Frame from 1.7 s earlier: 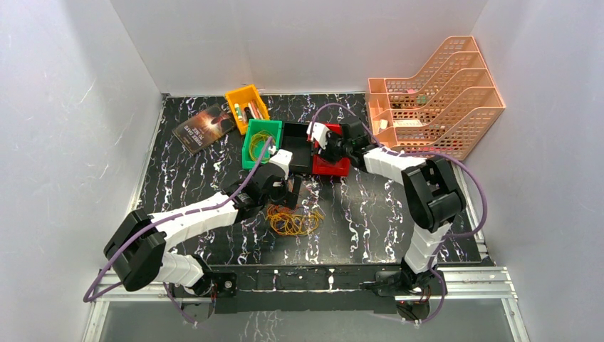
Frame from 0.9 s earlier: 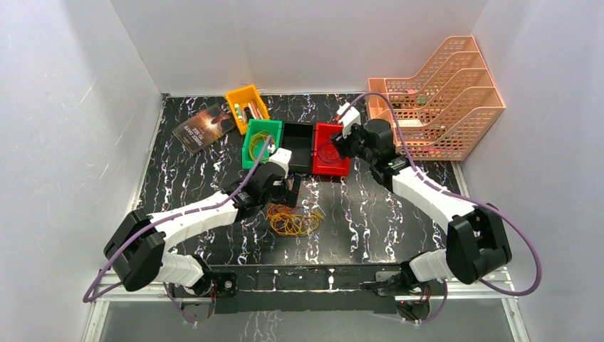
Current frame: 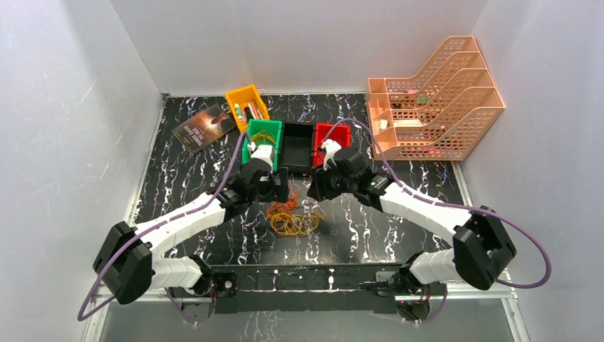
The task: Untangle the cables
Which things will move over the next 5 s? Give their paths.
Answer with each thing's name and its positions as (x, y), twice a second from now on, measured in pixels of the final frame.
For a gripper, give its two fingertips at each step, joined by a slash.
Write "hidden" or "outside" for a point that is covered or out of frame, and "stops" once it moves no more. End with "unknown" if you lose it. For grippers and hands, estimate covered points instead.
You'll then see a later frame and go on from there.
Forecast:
yellow cable: (294, 221) (294, 221) (294, 221) (294, 221) (295, 215) (297, 207) (300, 200) (303, 194) (299, 176) (300, 157) (302, 143)
yellow cable: (294, 223) (294, 223) (294, 223) (294, 223) (295, 219) (297, 212) (301, 208) (305, 209) (308, 210) (305, 215) (300, 217)
orange cable: (286, 205) (288, 204) (289, 203) (289, 203) (289, 205) (292, 204) (294, 201) stops
robot's left gripper: (261, 188)/(288, 190) (262, 210)/(279, 211) (266, 209)/(282, 211) (264, 206)/(281, 208) (266, 177)/(290, 185) (282, 168)/(301, 185) (290, 175)/(305, 197) (307, 184)/(317, 197) (300, 206)/(310, 214) (292, 213)/(305, 221) (284, 215)/(298, 223)
robot's right gripper: (308, 193)/(316, 189) (307, 194)/(316, 190) (295, 217)/(301, 212) (293, 220)/(294, 219) (290, 197)/(290, 197) (290, 184)/(290, 184) (296, 172)/(296, 172) (290, 171)/(290, 171) (298, 140)/(298, 140) (308, 115)/(308, 115) (316, 100)/(316, 100)

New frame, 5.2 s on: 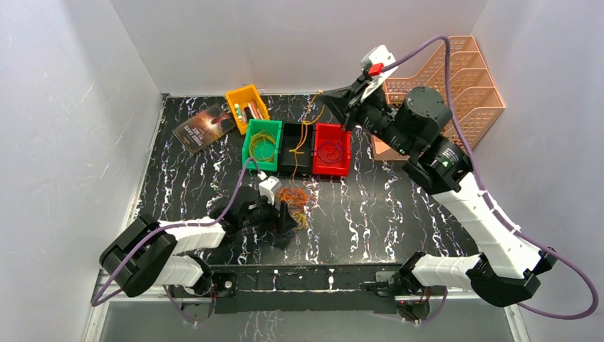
yellow cable: (303, 139) (314, 116) (327, 110) (322, 116) (320, 121) (318, 123) (317, 124) (316, 125) (329, 108) (348, 88) (373, 82)
yellow cable: (298, 217) (295, 218) (293, 220) (290, 222) (289, 223) (288, 222) (288, 221) (288, 221) (285, 229) (274, 245) (275, 246)
orange cable: (294, 197) (297, 200) (309, 199) (309, 200) (310, 201) (311, 201) (311, 202) (311, 203) (312, 205) (302, 210) (298, 211)
robot's left gripper: (283, 215)/(297, 223) (281, 216)/(295, 224) (279, 216)/(294, 224) (267, 200)/(288, 210) (265, 184)/(286, 198) (281, 180)/(298, 200) (288, 169)/(307, 187) (303, 168)/(317, 182) (305, 193)/(310, 199) (293, 215)/(297, 219) (290, 216)/(296, 222)
robot's right gripper: (320, 93)/(320, 93) (338, 69)/(338, 69) (362, 47)/(362, 47) (353, 55)/(353, 55) (345, 66)/(345, 66) (342, 69)/(342, 69) (341, 73)/(341, 73) (341, 73)/(341, 73) (363, 54)/(363, 54) (405, 24)/(405, 24) outside

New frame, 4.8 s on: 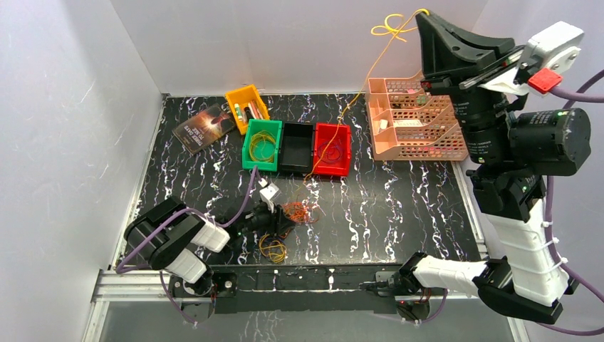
yellow cable: (366, 80) (380, 84) (396, 92) (421, 104) (445, 115) (431, 133) (382, 158) (336, 190) (308, 195) (294, 191) (283, 184)
yellow cable: (273, 248) (277, 243) (281, 240) (282, 237) (282, 233) (277, 229) (266, 221) (261, 208) (261, 194) (264, 181) (266, 166)
orange cable: (298, 212) (298, 211) (297, 210) (294, 208) (291, 203) (282, 201) (264, 197) (259, 193) (258, 194) (255, 196) (252, 198)
robot's left gripper: (291, 217)/(296, 222) (289, 216)/(295, 222) (290, 218)/(293, 220) (290, 216)/(292, 218) (290, 212)/(292, 213) (286, 210)/(288, 211) (260, 206)/(262, 206) (252, 189)/(254, 189) (251, 178)/(254, 178) (256, 158)/(259, 158) (257, 148)/(260, 148)
robot's right gripper: (426, 9)/(426, 9) outside outside outside outside outside (469, 54)/(469, 54) (395, 149)/(396, 149) (361, 189)/(374, 190) (320, 195)/(331, 185) (293, 200)/(300, 187)

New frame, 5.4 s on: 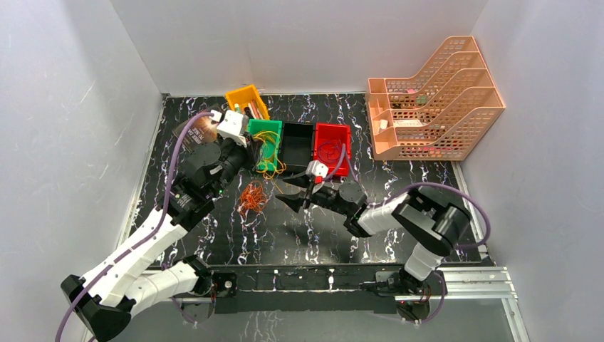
yellow cable: (277, 174) (275, 170) (277, 169) (301, 185) (331, 210) (338, 215) (340, 219) (343, 218) (346, 216) stops
yellow cable: (267, 154) (267, 150) (265, 148) (256, 150) (246, 151) (262, 181) (266, 214) stops
robot's left gripper: (260, 137)/(263, 138) (262, 130)/(265, 131) (259, 131)/(262, 132) (243, 133)/(245, 133) (229, 130)/(231, 130) (251, 171)/(253, 172) (240, 189)/(268, 190) (241, 169)/(270, 174) (297, 180)/(318, 196) (324, 202)/(342, 222) (330, 201)/(348, 221)
robot's right gripper: (275, 193)/(282, 179) (262, 182)/(269, 169) (266, 171)/(266, 171) (313, 185)/(313, 185) (344, 206)/(344, 206) (347, 196)/(347, 196) (341, 209)/(354, 208) (338, 204)/(358, 203) (368, 179)/(385, 188) (393, 167)/(408, 179) (392, 170)/(407, 181)

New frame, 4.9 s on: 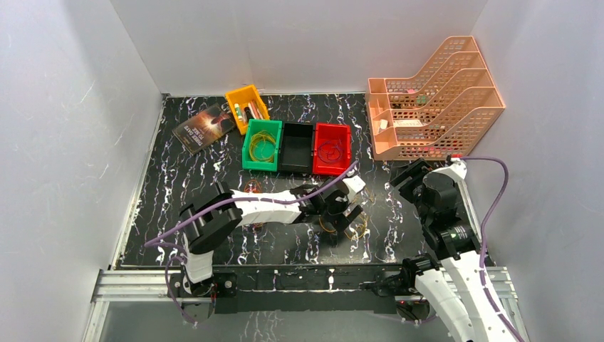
yellow cable: (348, 216) (348, 216) (348, 217) (345, 218) (336, 197) (329, 162) (310, 141) (286, 127) (266, 134) (265, 139) (269, 145)
robot's left gripper: (330, 202)/(347, 222) (333, 205)/(348, 223) (337, 213)/(343, 221) (334, 214)/(335, 215) (334, 191)/(334, 192) (321, 151)/(322, 152) (295, 116)/(296, 117) (279, 106)/(280, 106) (256, 110)/(257, 110) (249, 113)/(249, 114) (261, 128)/(262, 128)
robot's right gripper: (393, 169)/(408, 180) (387, 171)/(402, 182) (383, 172)/(397, 183) (381, 172)/(396, 182) (379, 170)/(393, 180) stops

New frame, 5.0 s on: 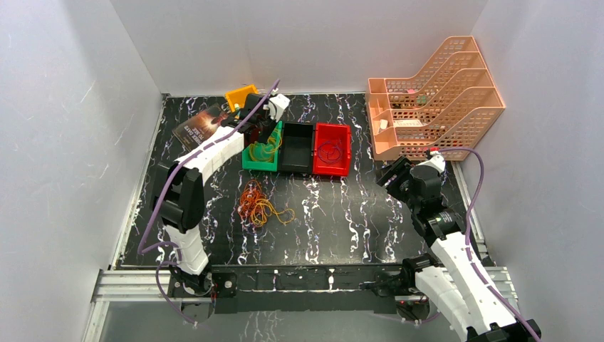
robot's left gripper: (263, 133)/(264, 133) (258, 128)/(259, 128) (264, 134)/(265, 134) (250, 140)/(251, 140) (259, 143)/(260, 143) (255, 144)/(266, 144) (241, 130)/(267, 132) (231, 155)/(258, 157) (235, 177)/(259, 176) stops
robot's right gripper: (377, 171)/(391, 180) (377, 172)/(391, 181) (377, 172)/(391, 181) (376, 172)/(390, 181) (376, 174)/(390, 183) (376, 174)/(390, 183) (366, 179)/(386, 189) (329, 201)/(348, 202) (298, 204)/(310, 204) (289, 210)/(297, 210) (288, 212)/(288, 212)

